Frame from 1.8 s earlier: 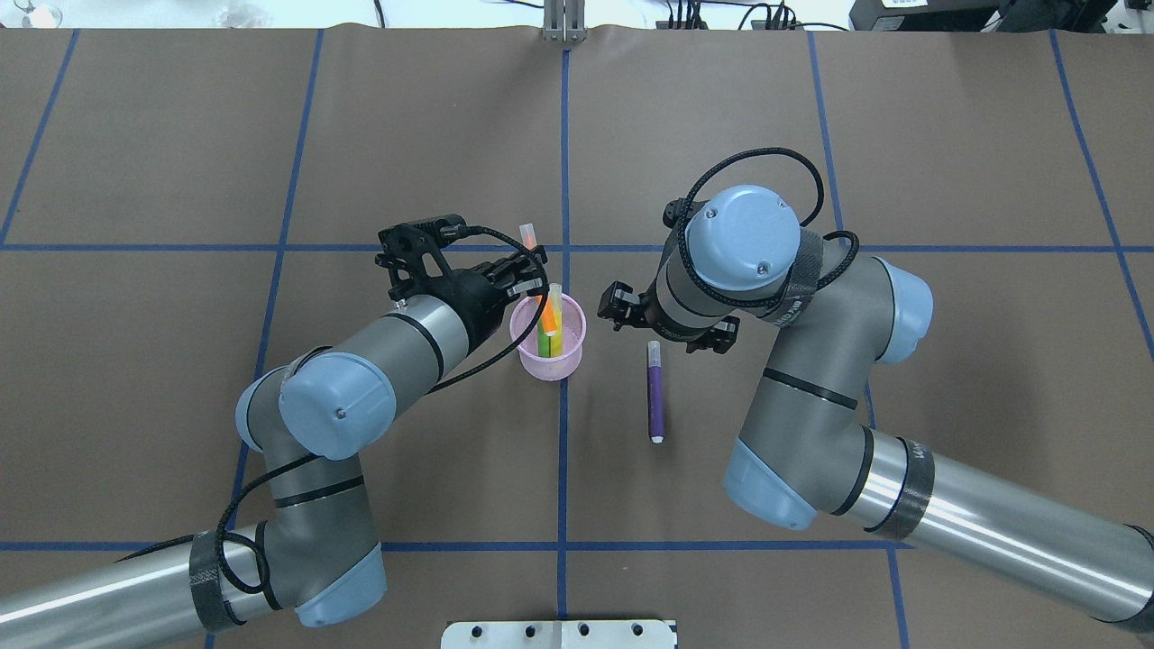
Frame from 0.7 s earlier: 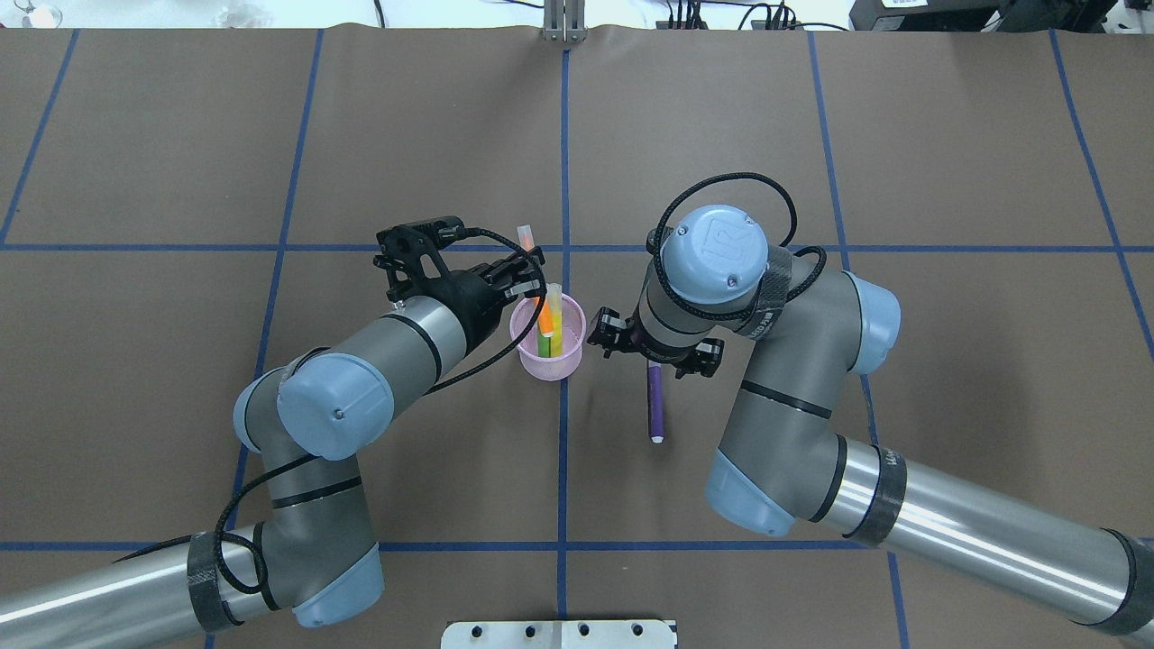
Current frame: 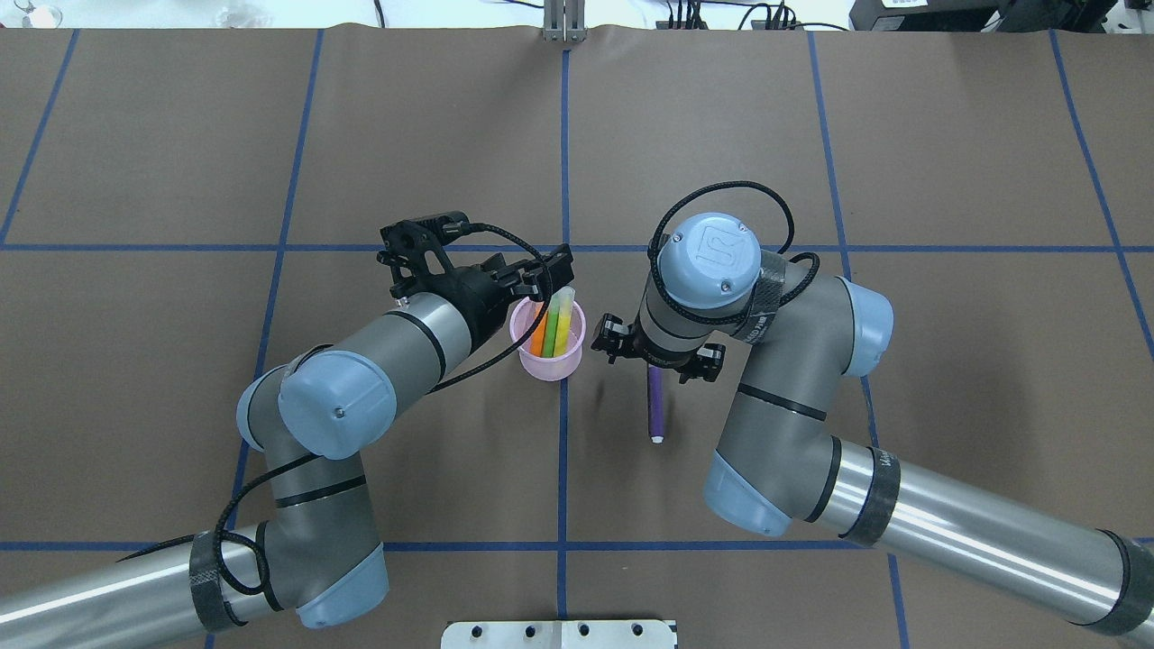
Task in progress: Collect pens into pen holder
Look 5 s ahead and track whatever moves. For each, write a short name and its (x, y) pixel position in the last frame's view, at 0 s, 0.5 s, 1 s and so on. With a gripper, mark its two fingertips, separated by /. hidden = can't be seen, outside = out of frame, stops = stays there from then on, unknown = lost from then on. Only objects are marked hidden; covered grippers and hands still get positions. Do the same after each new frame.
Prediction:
purple highlighter pen: (655, 391) (655, 391) (655, 391) (655, 391) (655, 391) (655, 391) (655, 391) (655, 391) (650, 390) (644, 346) (639, 292)
robot's left gripper: (511, 258)/(568, 251) (504, 243)/(567, 234) (441, 170)/(512, 157) (410, 152)/(482, 140) (405, 150)/(478, 138) (401, 150)/(474, 138) (401, 151)/(473, 139) (400, 151)/(472, 139) (400, 151)/(472, 140) (400, 151)/(471, 139) (375, 143)/(447, 133)
robot's right gripper: (612, 360)/(676, 378) (617, 361)/(681, 377) (620, 361)/(680, 376) (626, 360)/(684, 369) (633, 362)/(684, 368) (634, 363)/(680, 368) (633, 364)/(673, 368) (633, 363)/(664, 366) (641, 364)/(653, 365) (643, 332)/(655, 334) (642, 281)/(654, 283)

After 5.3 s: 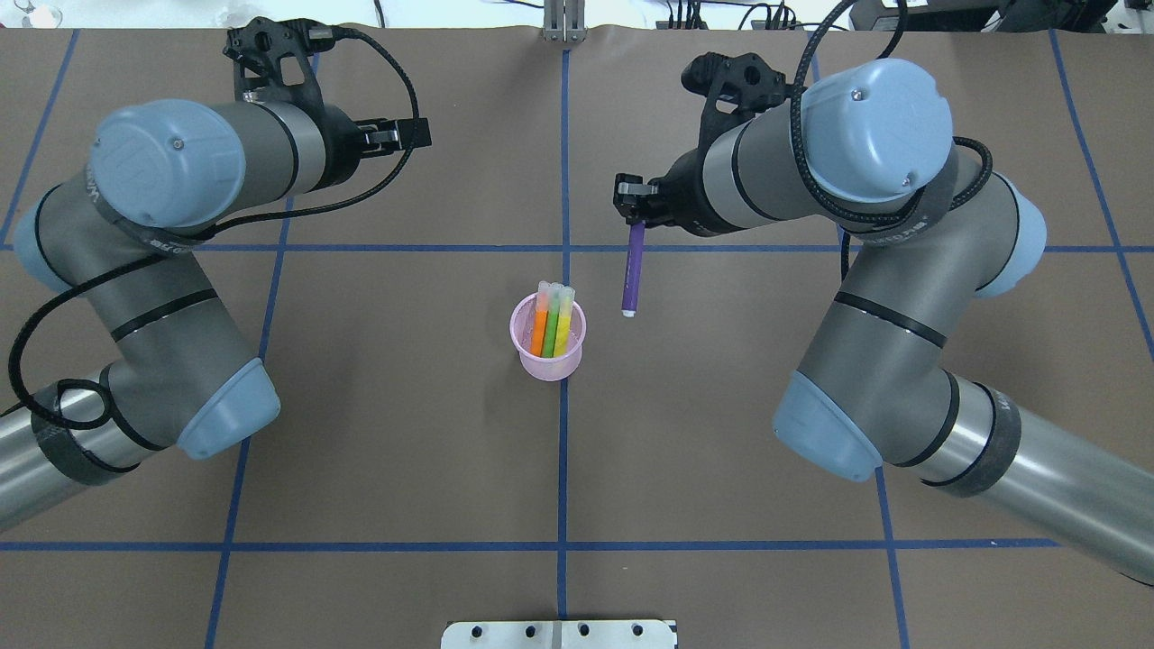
purple highlighter pen: (635, 256) (582, 242) (557, 272) (550, 283) (542, 304) (535, 324) (530, 335) stops
robot's left gripper: (349, 141)/(421, 133) (335, 143)/(406, 135) (327, 149)/(397, 140) (322, 152)/(392, 143) (321, 154)/(391, 145) (320, 155)/(390, 146) (320, 156)/(389, 148) (279, 145)/(352, 146) (114, 100)/(198, 134) outside/(43, 146) outside
robot's right gripper: (627, 217)/(640, 220) (572, 208)/(585, 209) (550, 240)/(564, 239) (540, 247)/(553, 246) (534, 268)/(547, 267) (526, 280)/(544, 278) (496, 275)/(568, 266) (558, 219)/(637, 207) (756, 163)/(833, 139) (1014, 161)/(1082, 122) outside

